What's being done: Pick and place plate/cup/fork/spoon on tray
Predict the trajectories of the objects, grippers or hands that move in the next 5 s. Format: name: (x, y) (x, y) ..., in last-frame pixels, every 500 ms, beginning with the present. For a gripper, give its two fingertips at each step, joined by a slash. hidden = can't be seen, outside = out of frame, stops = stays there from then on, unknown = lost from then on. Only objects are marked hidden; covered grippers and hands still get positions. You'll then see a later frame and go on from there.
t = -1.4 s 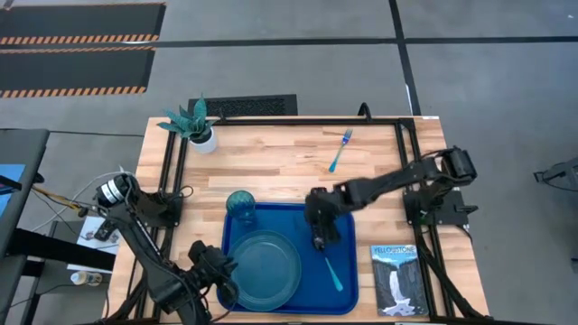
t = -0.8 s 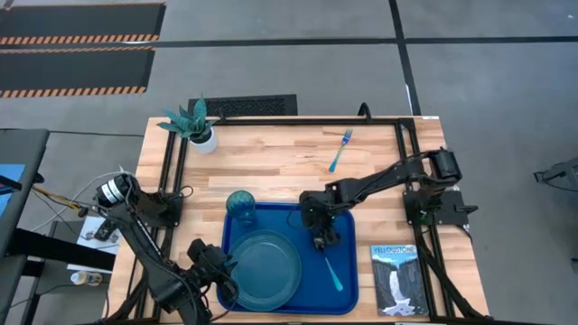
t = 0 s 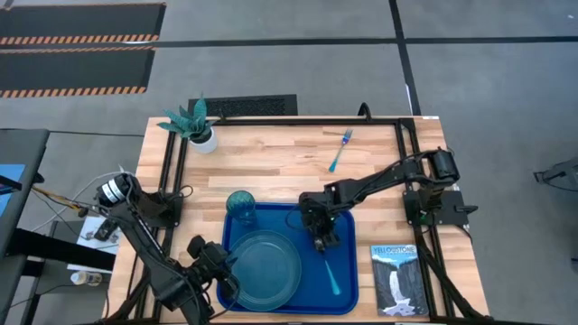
robot's right gripper: (314, 235)/(314, 235) (319, 231)/(319, 230) (317, 228)/(317, 226) (317, 228)/(317, 226) (313, 229)/(314, 224) (332, 230)/(333, 225) (332, 250)/(332, 249) (313, 232)/(309, 218) (314, 232)/(309, 221) (314, 235)/(310, 226) (310, 230)/(309, 228)

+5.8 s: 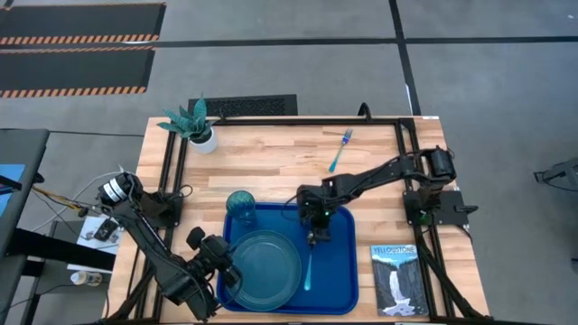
fork with teal handle: (340, 151) (340, 151) (340, 151) (340, 151) (340, 151) (340, 151) (340, 151) (342, 153) (346, 160) (351, 166) (356, 172)
robot's right gripper: (311, 228)/(311, 227) (315, 233)/(315, 231) (315, 232)/(315, 230) (313, 232)/(312, 229) (314, 232)/(313, 229) (316, 233)/(315, 224) (325, 179)/(327, 169) (337, 137)/(346, 134) (339, 152)/(346, 148) (350, 160)/(357, 154) (353, 166)/(361, 163)

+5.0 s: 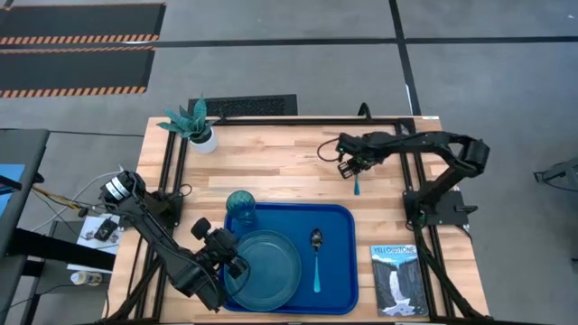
fork with teal handle: (356, 172) (355, 171) (362, 169) (357, 174) (351, 179) (345, 183) (343, 186) (343, 186) (341, 187) (340, 188) (337, 194)
robot's left gripper: (235, 232)/(240, 237) (236, 231)/(241, 236) (245, 217)/(250, 222) (269, 172)/(276, 179) (299, 161)/(308, 165) (317, 164)/(325, 168) (318, 170)/(327, 173) (319, 173)/(325, 175) (321, 174)/(325, 176) (322, 175)/(322, 175) (316, 167)/(316, 167)
robot's right gripper: (354, 166)/(362, 163) (352, 171)/(356, 169) (356, 163)/(356, 163) (353, 170)/(354, 170) (348, 184)/(348, 183) (343, 184)/(343, 184) (339, 186)/(339, 186) (339, 187)/(339, 187) (338, 188)/(339, 188) (338, 189)/(339, 186) (352, 197)/(356, 186)

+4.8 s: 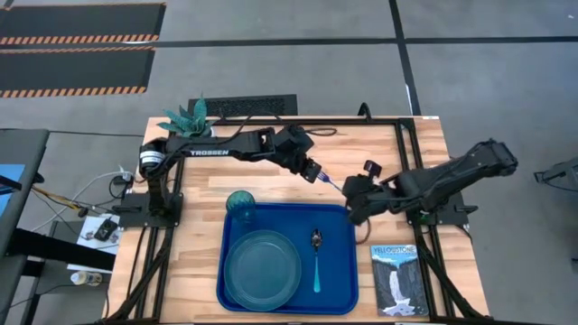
fork with teal handle: (339, 189) (332, 204) (332, 232) (332, 259) (332, 263) (334, 263) (331, 263) (331, 262) (332, 266) stops
robot's left gripper: (320, 172)/(320, 172) (315, 179)/(315, 179) (329, 211)/(329, 211) (333, 233)/(333, 233) (332, 236)/(332, 236) (335, 234)/(335, 234) (330, 233)/(330, 233) (330, 230)/(330, 231) (332, 233)/(330, 239) (324, 231)/(324, 235) (280, 225)/(280, 226)
robot's right gripper: (341, 194)/(345, 185) (387, 215)/(391, 203) (393, 219)/(397, 209) (391, 222)/(394, 212) (390, 222)/(394, 212) (390, 222)/(394, 212) (389, 221)/(393, 211) (389, 221)/(393, 211) (389, 221)/(393, 211) (382, 223)/(386, 213) (338, 226)/(337, 216)

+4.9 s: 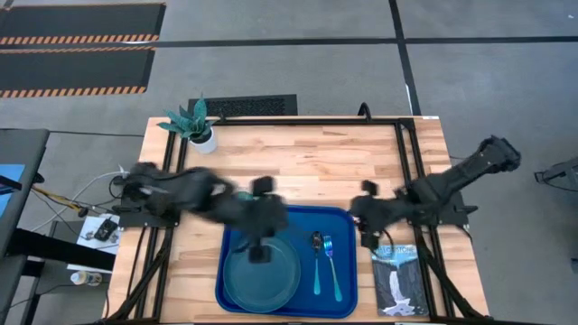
robot's left gripper: (291, 227)/(291, 228) (241, 230)/(244, 240) (238, 237)/(241, 251) (238, 237)/(241, 251) (238, 237)/(241, 252) (238, 237)/(241, 251) (238, 237)/(241, 252) (238, 237)/(241, 252) (237, 228)/(241, 242) (204, 174)/(210, 187) (192, 161)/(196, 167)
robot's right gripper: (347, 223)/(348, 213) (331, 240)/(328, 232) (326, 241)/(323, 234) (327, 241)/(325, 236) (327, 239)/(326, 235) (329, 234)/(328, 233) (332, 231)/(332, 230) (333, 231)/(333, 228) (333, 230)/(332, 227) (358, 189)/(358, 185) (390, 165)/(390, 162)

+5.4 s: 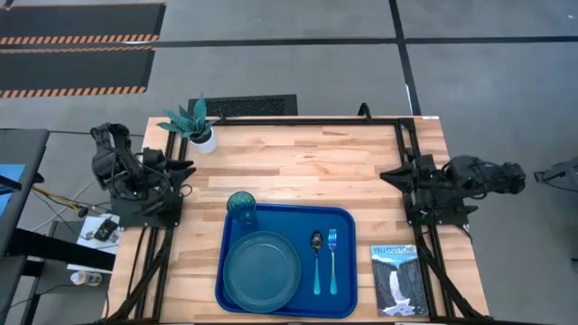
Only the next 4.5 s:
robot's left gripper: (194, 164)/(197, 170) (201, 177)/(201, 179) (208, 194)/(208, 194) (209, 198)/(209, 199) (209, 212)/(209, 212) (206, 226)/(206, 226) stops
robot's right gripper: (381, 176)/(381, 173) (383, 175)/(383, 172) (363, 189)/(363, 186) (361, 184)/(362, 181) stops

